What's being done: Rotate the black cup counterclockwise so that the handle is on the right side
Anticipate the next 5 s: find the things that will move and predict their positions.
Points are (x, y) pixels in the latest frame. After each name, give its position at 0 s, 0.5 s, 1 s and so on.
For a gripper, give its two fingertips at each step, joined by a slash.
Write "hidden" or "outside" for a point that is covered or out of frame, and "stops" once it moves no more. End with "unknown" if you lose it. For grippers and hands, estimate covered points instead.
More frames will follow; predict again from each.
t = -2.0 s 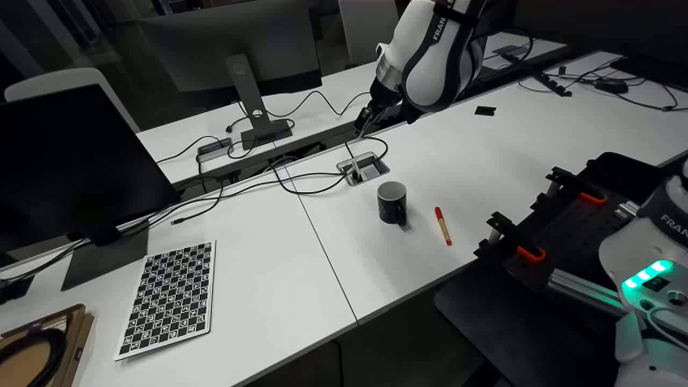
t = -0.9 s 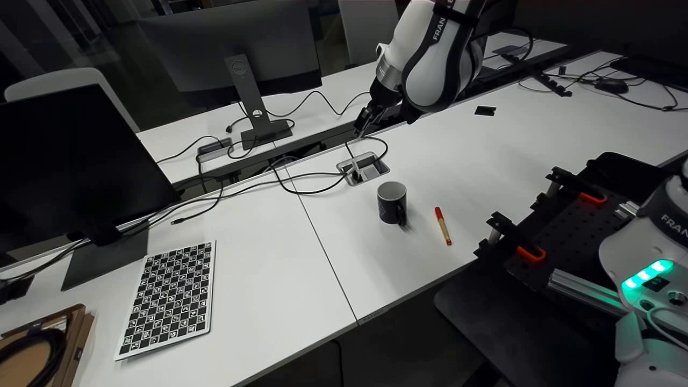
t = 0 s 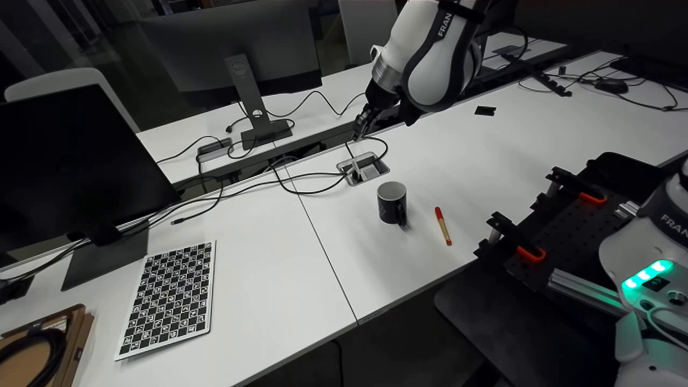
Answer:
gripper: (363, 132)/(354, 140) (363, 150)/(363, 150) (376, 161)/(376, 161) (391, 148)/(390, 148) (400, 150)/(400, 150) (402, 162)/(402, 162) (403, 162)/(403, 162) (398, 178)/(398, 178) (395, 197)/(395, 197) (392, 209)/(392, 209) (388, 215)/(388, 215)

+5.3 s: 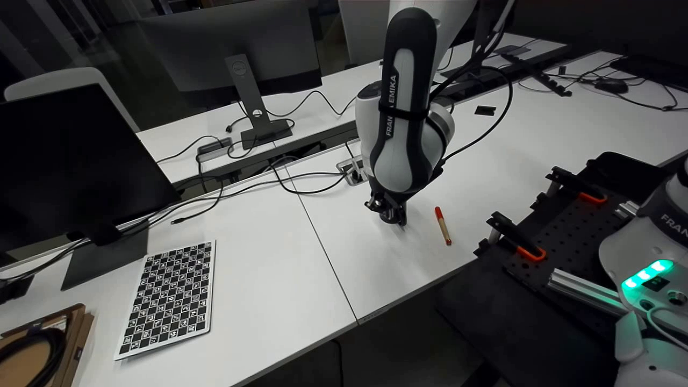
black mug: (392, 203) (393, 202) (394, 202) (395, 202) (397, 201) (399, 199) (401, 199) (402, 198) stops
gripper: (389, 216)/(389, 217) (392, 213)/(391, 213) (395, 209)/(395, 209) (398, 211)/(398, 211) (403, 210)/(402, 210) (407, 207)/(407, 207) (410, 205)/(410, 205) (415, 204)/(414, 205) (419, 199)/(419, 199) (422, 196)/(422, 196) (424, 195)/(424, 195)

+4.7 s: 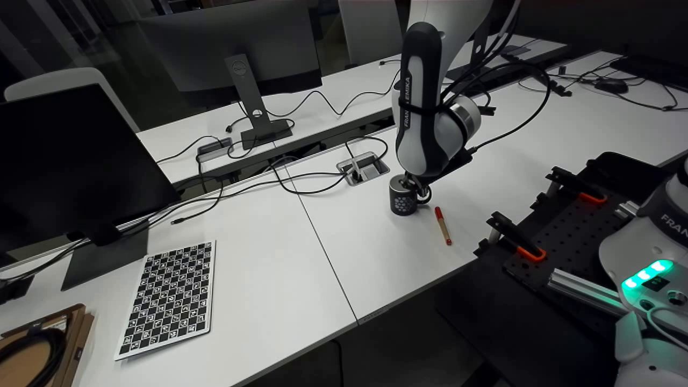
gripper: (423, 195)/(423, 195) (424, 195)/(424, 195) (426, 192)/(426, 192) (430, 188)/(429, 188) stops

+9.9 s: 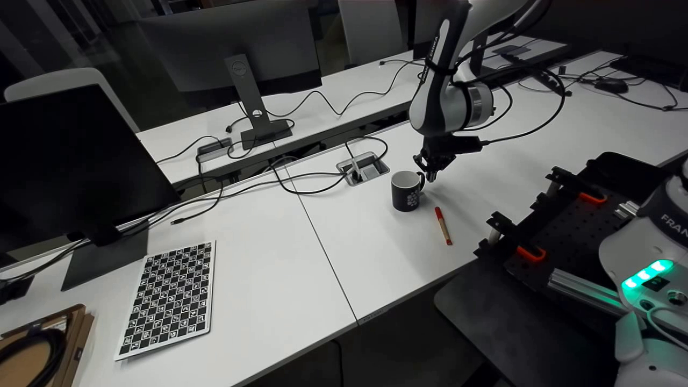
gripper: (431, 181)/(431, 181) (432, 182)/(432, 182) (429, 180)/(429, 180) (428, 180)/(428, 180) (426, 180)/(425, 180) (422, 175)/(422, 175) (418, 173)/(418, 173) (416, 171)/(415, 171) (410, 168)/(410, 168) (416, 160)/(416, 160) (420, 162)/(420, 162)

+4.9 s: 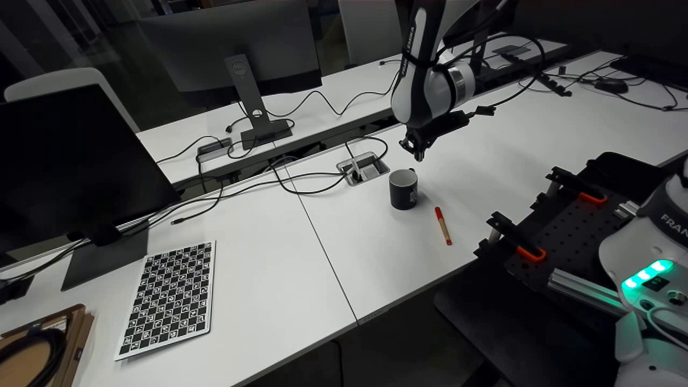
gripper: (420, 160)/(420, 160) (420, 168)/(420, 168) (420, 171)/(420, 172) (420, 174)/(420, 174) (419, 174)/(418, 175) (417, 173)/(417, 173) (415, 172)/(415, 172) (413, 172)/(412, 172) (407, 170)/(407, 170) (407, 170)/(407, 170) (414, 168)/(414, 168)

